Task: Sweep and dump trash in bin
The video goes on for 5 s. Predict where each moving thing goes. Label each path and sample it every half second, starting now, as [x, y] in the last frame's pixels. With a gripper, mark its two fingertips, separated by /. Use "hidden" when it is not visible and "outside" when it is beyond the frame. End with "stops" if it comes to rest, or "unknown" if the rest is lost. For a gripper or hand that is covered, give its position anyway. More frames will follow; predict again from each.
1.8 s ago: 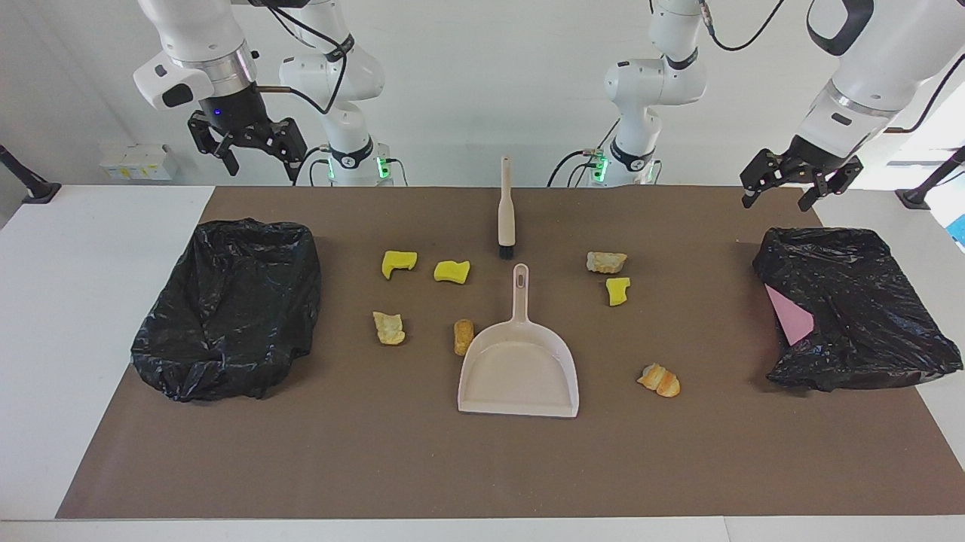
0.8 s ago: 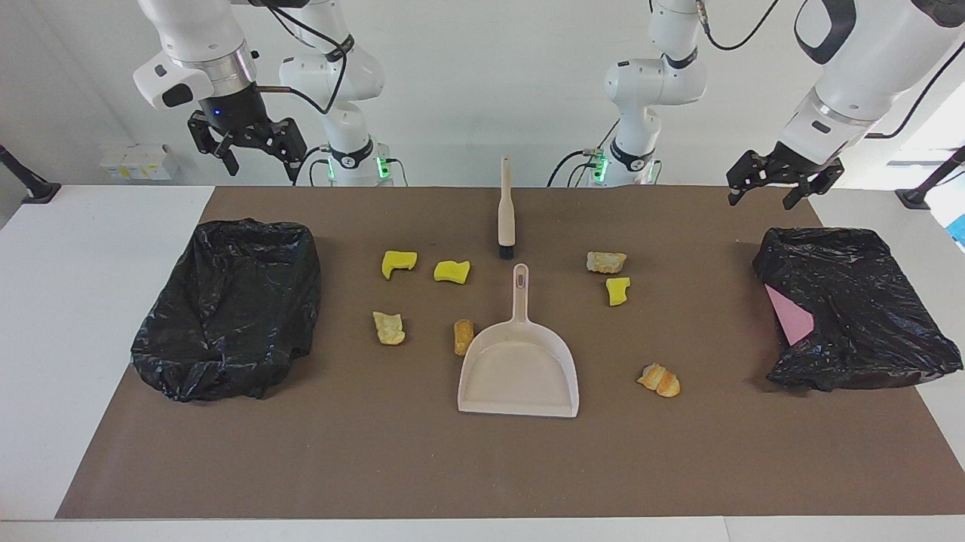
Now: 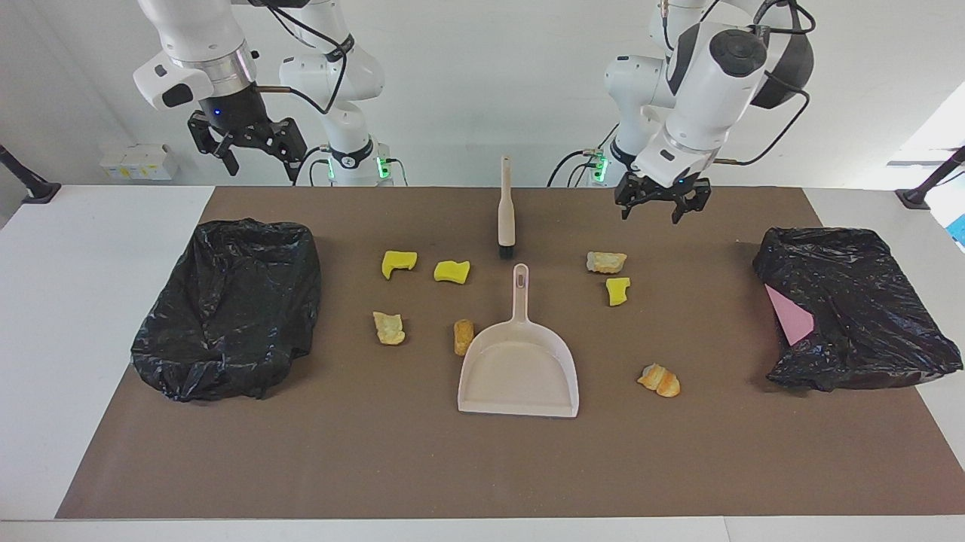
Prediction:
beige dustpan: [519, 363] [519, 363] [519, 363] [519, 363] [519, 363] [519, 363] [519, 363] [519, 363] [516, 358] [516, 343] [517, 317]
beige hand brush with black bristles: [507, 214] [507, 214] [507, 214] [507, 214] [510, 215] [540, 227] [579, 234] [605, 237] [630, 230] [644, 224] [633, 241]
tan bread chunk: [606, 262] [606, 262] [606, 262] [606, 262] [606, 262] [606, 262] [614, 260] [630, 255] [636, 254] [635, 258] [629, 273]
robot's left gripper: [625, 216]/[671, 219] [551, 205]/[592, 207] [500, 197]/[535, 199] [491, 189]/[524, 192] [502, 192]/[516, 194] [532, 205]/[541, 204] [561, 205]/[570, 202] [574, 211]/[582, 206] [607, 213]/[614, 206] [612, 204]/[618, 197] [601, 226]/[607, 220]
robot's right gripper: [237, 172]/[291, 177] [237, 172]/[291, 177] [234, 172]/[289, 178] [256, 206]/[310, 210] [378, 263]/[427, 268] [476, 295]/[521, 300] [509, 311]/[550, 314] [508, 315]/[540, 317] [503, 320]/[518, 322] [498, 297]/[513, 295] [477, 294]/[486, 283]

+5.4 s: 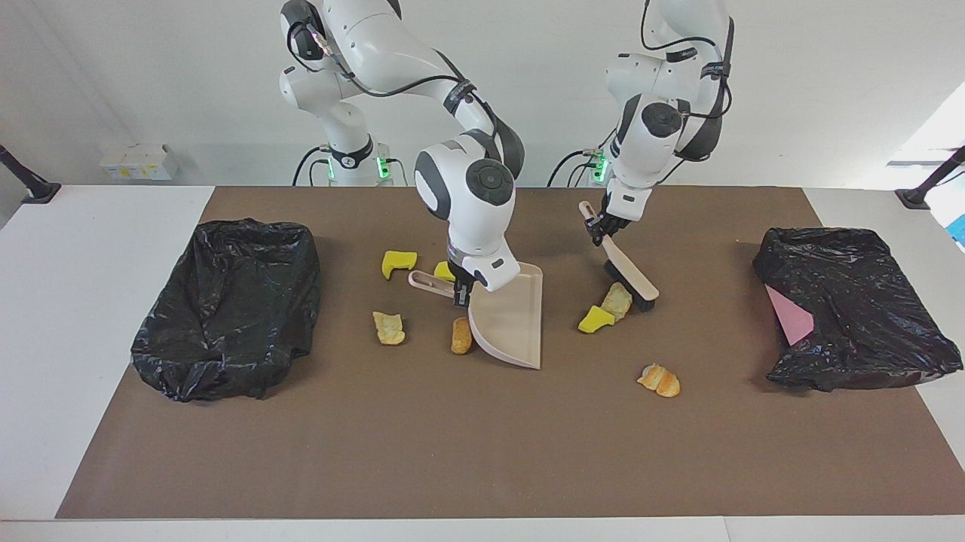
beige dustpan: [499, 310] [498, 301] [500, 298] [501, 293] [499, 291] [499, 291] [499, 291] [499, 291] [497, 291] [480, 290] [392, 273]
beige hand brush with black bristles: [624, 267] [644, 296] [686, 328] [709, 357] [681, 362] [632, 336] [586, 306] [554, 287] [580, 284] [621, 278] [583, 255]
tan bread chunk: [617, 301] [609, 320] [608, 322] [609, 323] [611, 325] [600, 317] [562, 295] [524, 278] [520, 278] [505, 278] [426, 262]
small yellow sponge piece: [596, 319] [584, 337] [582, 342] [582, 342] [582, 342] [569, 336] [537, 324] [509, 315] [499, 314] [481, 314] [397, 303]
orange striped croissant: [659, 381] [659, 381] [659, 381] [659, 381] [642, 371] [602, 345] [556, 318] [517, 300] [515, 302] [500, 302] [418, 288]
robot's left gripper: [596, 243]/[604, 240] [607, 265]/[616, 264] [662, 296]/[673, 295] [700, 325]/[712, 325] [685, 329]/[696, 333] [639, 299]/[650, 304] [587, 272]/[597, 276] [549, 254]/[558, 258] [580, 251]/[590, 253] [602, 249]/[612, 248] [563, 227]/[573, 226]
robot's right gripper: [458, 304]/[460, 291] [455, 300]/[455, 287] [458, 298]/[458, 285] [459, 290]/[460, 278] [457, 288]/[457, 276] [456, 288]/[457, 276] [456, 287]/[457, 275] [455, 287]/[456, 275] [455, 288]/[456, 276] [438, 288]/[439, 276] [343, 274]/[345, 261]

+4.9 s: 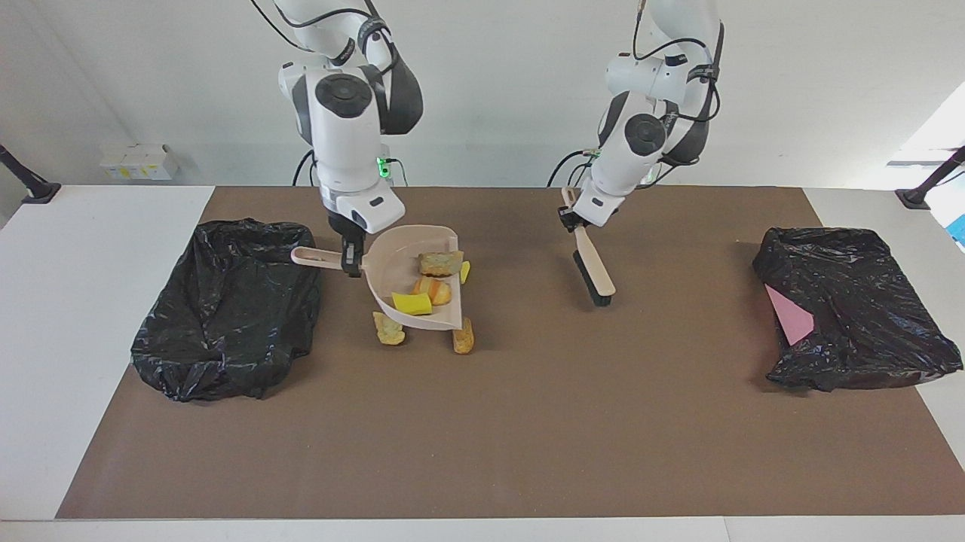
beige dustpan: [407, 274] [302, 263] [216, 259] [199, 256] [204, 256] [209, 250] [205, 244] [192, 235] [204, 236] [254, 266] [338, 309]
beige hand brush with black bristles: [590, 257] [546, 238] stops
tan bread chunk: [440, 263] [342, 251] [255, 245] [238, 247] [241, 250] [262, 254] [276, 259] [277, 263] [277, 263] hidden hidden
small yellow sponge piece: [412, 304] [308, 294] [213, 286] [196, 285] [207, 283] [221, 279] [239, 279] [243, 286] [232, 292] hidden hidden
orange striped croissant: [433, 289] [332, 279] [240, 273] [222, 274] [229, 274] [254, 280] [272, 286] [276, 291] [276, 292] hidden hidden
robot's left gripper: [571, 231]/[581, 229] [531, 215]/[540, 215] [534, 222]/[561, 219] [591, 245]/[627, 237] [644, 272]/[684, 266] [703, 268]/[745, 265] [741, 247]/[787, 246] [750, 229]/[800, 228] [736, 227]/[787, 227] stops
robot's right gripper: [358, 276]/[360, 263] [243, 268]/[247, 255] [154, 259]/[159, 246] [133, 249]/[138, 236] [141, 244]/[146, 231] [155, 233]/[159, 220] [152, 217]/[158, 205] [136, 202]/[142, 190] [136, 193]/[145, 182] [210, 225]/[226, 217] [290, 257]/[308, 251]

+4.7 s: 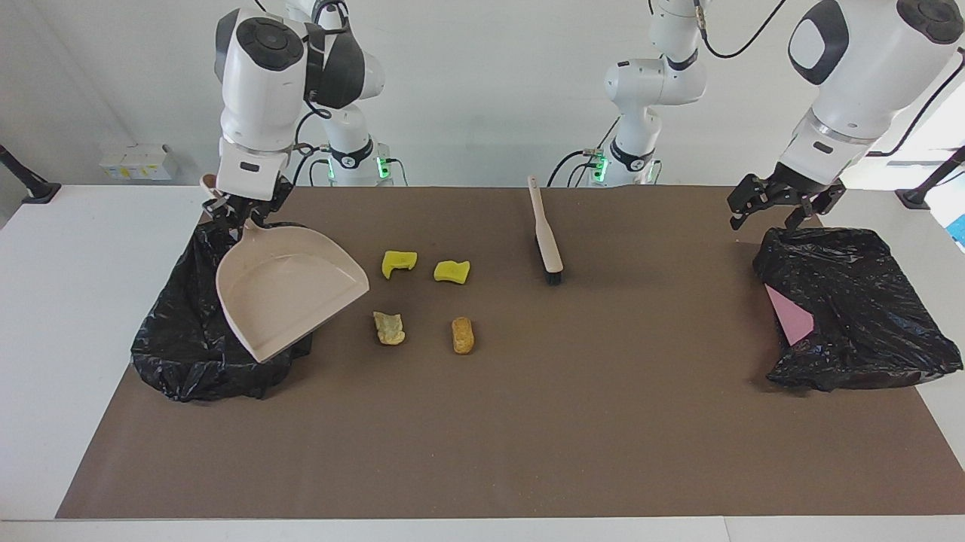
beige dustpan: [284, 283] [378, 329] [468, 349] [527, 355] [555, 353] stops
robot's left gripper: [738, 225]/[788, 225] [737, 224]/[788, 225] [738, 224]/[788, 225] [736, 224]/[787, 224] [735, 223]/[785, 224] [734, 223]/[784, 224] [716, 235]/[767, 237] [647, 269]/[696, 274] [570, 298]/[614, 301] [537, 295]/[578, 296] [533, 292]/[566, 291]
robot's right gripper: [238, 237]/[255, 230] [346, 276]/[364, 273] [450, 297]/[467, 296] [514, 310]/[530, 310] [543, 309]/[557, 308] [539, 308]/[565, 307] [536, 253]/[576, 254] [530, 215]/[566, 212] [521, 203]/[554, 199] [531, 205]/[541, 204] [526, 195]/[536, 195]

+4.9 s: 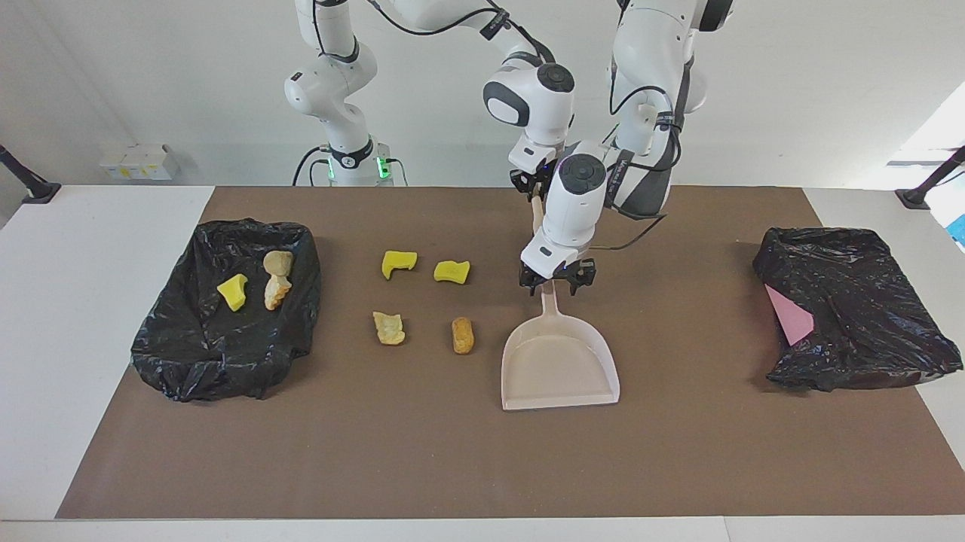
beige dustpan: [558, 357] [559, 358] [584, 366] [605, 343] [609, 322] [603, 308] [570, 300] [541, 294] [543, 295] [548, 308] [549, 317]
beige hand brush with black bristles: [546, 238] [490, 208] [409, 220] [368, 229] [393, 241] [411, 252] [430, 261] [463, 262] [496, 247] [475, 274] [446, 296]
L-shaped yellow sponge piece: [398, 263] [398, 263] [398, 263] [398, 263] [412, 267] [425, 273] [445, 282] [481, 285] [520, 275] [525, 298] [526, 313]
oblong yellow sponge piece: [452, 271] [452, 271] [452, 271] [452, 271] [453, 271] [459, 272] [475, 275] [504, 271] [534, 267] [535, 282] [534, 293]
robot's left gripper: [533, 293]/[569, 292] [544, 294]/[557, 294] [583, 296]/[597, 298] [636, 279]/[649, 287] [665, 280]/[675, 291] [658, 279]/[663, 291] [611, 270]/[615, 282] [602, 271]/[606, 282] [602, 272]/[606, 283] [607, 277]/[611, 288] [610, 289]/[616, 300]
robot's right gripper: [529, 198]/[539, 198] [484, 173]/[494, 175] [425, 179]/[435, 183] [389, 190]/[398, 195] [404, 208]/[412, 213] [434, 219]/[444, 223] [452, 230]/[462, 233] [471, 221]/[481, 223] [494, 210]/[504, 210] [483, 223]/[494, 223] [421, 259]/[432, 260]

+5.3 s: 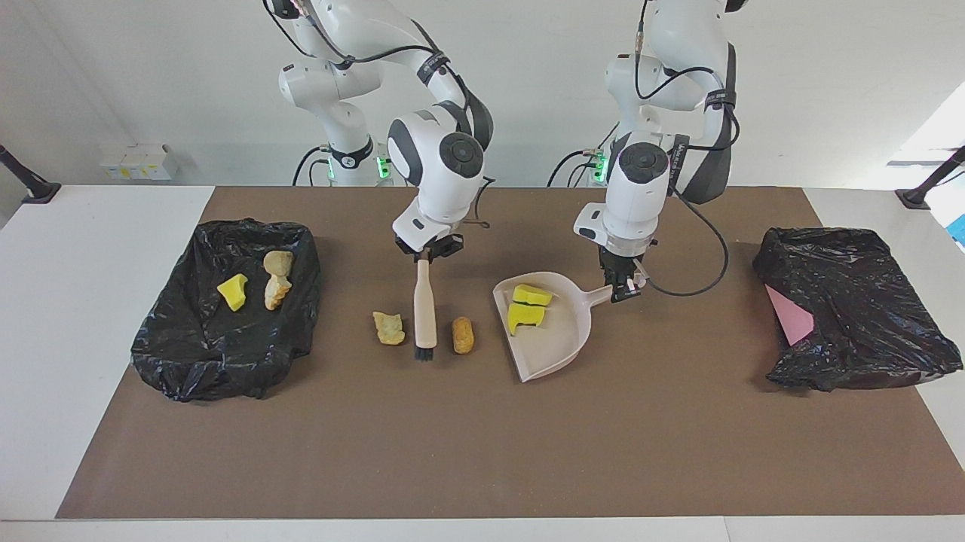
beige dustpan: [547, 321] [532, 316] [528, 313] [526, 312] [525, 313] [540, 321] [552, 327] [588, 330] [646, 320] [718, 302] [754, 291]
beige hand brush with black bristles: [424, 306] [357, 318] [394, 312] [455, 298] [488, 286] [499, 268] [499, 262] [504, 213] [502, 192] stops
L-shaped yellow sponge piece: [525, 316] [511, 313] [507, 311] [515, 311] [538, 315] [553, 337] [567, 342] [607, 346] [668, 338] [742, 322] [778, 309]
oblong yellow sponge piece: [532, 295] [517, 291] [513, 290] [517, 290] [529, 292] [546, 306] [555, 312] [594, 313] [652, 304] [723, 287] [757, 276]
pale yellow pastry piece: [389, 327] [389, 327] [419, 320] [473, 307] [505, 298] [517, 306] [525, 309] [561, 309] [617, 297] [685, 277] [721, 265]
golden brown bread roll: [463, 336] [463, 336] [467, 336] [482, 338] [507, 340] [522, 348] [535, 354] [575, 358] [636, 349] [709, 329] [745, 316]
robot's left gripper: [606, 289]/[612, 300] [590, 281]/[596, 292] [590, 279]/[596, 290] [584, 281]/[590, 292] [582, 285]/[588, 295] [599, 292]/[605, 302] [620, 297]/[626, 308] [672, 299]/[680, 311] [731, 285]/[740, 298] [795, 273]/[805, 285] [865, 249]/[876, 261]
robot's right gripper: [388, 263]/[400, 265] [359, 269]/[370, 272] [401, 260]/[411, 260] [453, 255]/[463, 254] [485, 237]/[495, 235] [486, 230]/[496, 230] [490, 206]/[501, 206] [496, 167]/[505, 167] [487, 157]/[496, 157] [491, 161]/[500, 161] [494, 166]/[503, 166]

